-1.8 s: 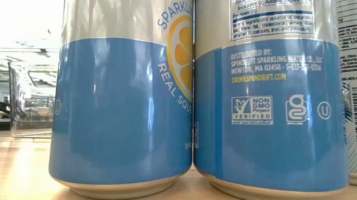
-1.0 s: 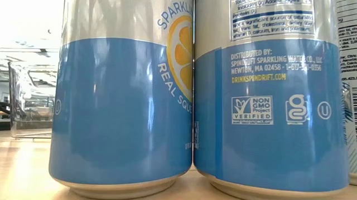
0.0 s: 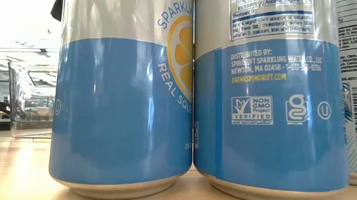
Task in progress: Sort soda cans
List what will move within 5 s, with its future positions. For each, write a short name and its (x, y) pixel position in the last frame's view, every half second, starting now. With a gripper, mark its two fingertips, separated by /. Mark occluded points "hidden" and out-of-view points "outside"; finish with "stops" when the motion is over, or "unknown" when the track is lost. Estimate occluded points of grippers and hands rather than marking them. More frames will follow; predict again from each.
black robot gripper: outside outside outside (81, 56)/(117, 47) (81, 60)/(117, 52) (81, 59)/(117, 51) (83, 77)/(119, 69) (84, 89)/(120, 81) stops

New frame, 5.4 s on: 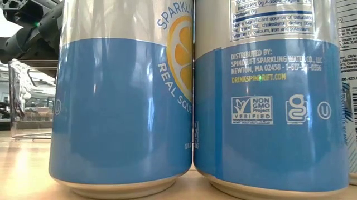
black robot gripper: (81, 92)/(123, 83) (84, 65)/(128, 57) (86, 39)/(134, 31) outside outside outside outside outside outside outside outside

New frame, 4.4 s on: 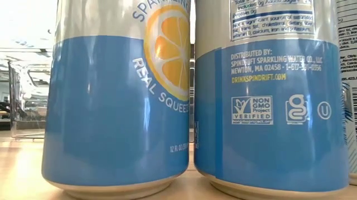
blue and white Spindrift lemon can: (119, 96) (118, 96) (117, 97) (117, 97) (117, 97) (117, 97) (117, 97) (117, 97) (117, 97) (111, 87) (84, 37)

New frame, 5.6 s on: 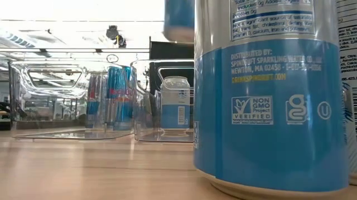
blue and white Spindrift lemon can: (186, 14) (190, 60) (200, 79) hidden hidden hidden hidden hidden hidden hidden hidden
clear plastic bin: (189, 101) (189, 101) (189, 101) (192, 101) (196, 101) stops
black robot gripper: outside (179, 52)/(208, 51) (194, 70)/(218, 69) (199, 81)/(223, 80) (201, 92)/(228, 91) (200, 90)/(231, 90) outside outside outside outside outside

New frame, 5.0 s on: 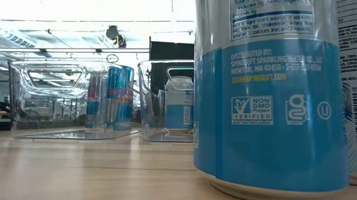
blue and white Spindrift lemon can: (269, 97) (269, 97) (264, 95) (259, 94) (253, 92) (180, 14) (182, 43) (173, 85) (170, 96) (172, 100) (173, 101)
black robot gripper: outside outside outside outside outside outside (172, 25)/(205, 27) (159, 70)/(193, 70) (156, 82)/(192, 82) (163, 60)/(199, 67) (184, 3)/(209, 29)

